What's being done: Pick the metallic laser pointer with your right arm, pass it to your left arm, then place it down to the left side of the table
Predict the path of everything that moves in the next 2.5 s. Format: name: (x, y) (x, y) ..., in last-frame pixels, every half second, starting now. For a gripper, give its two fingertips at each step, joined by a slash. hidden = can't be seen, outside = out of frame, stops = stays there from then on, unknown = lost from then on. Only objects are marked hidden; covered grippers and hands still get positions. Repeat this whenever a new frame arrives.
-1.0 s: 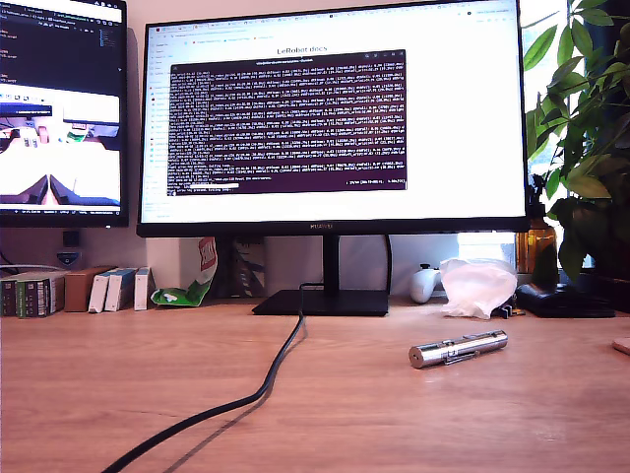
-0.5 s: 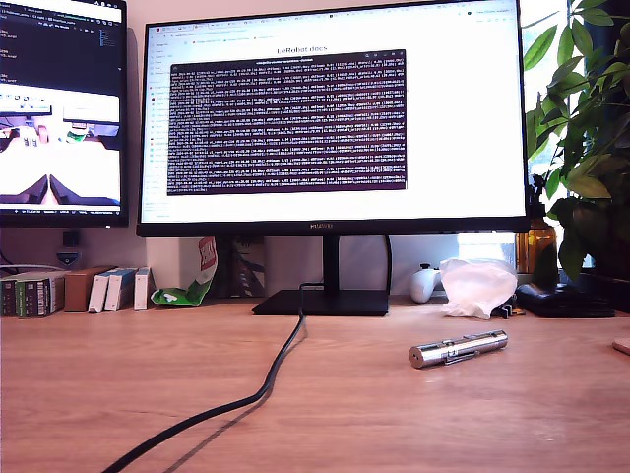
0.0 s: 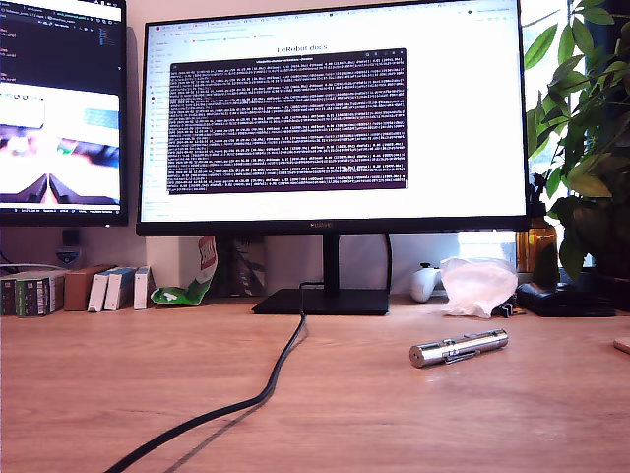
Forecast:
right gripper: outside outside outside outside (479, 280)/(463, 256) (475, 320)/(451, 294)

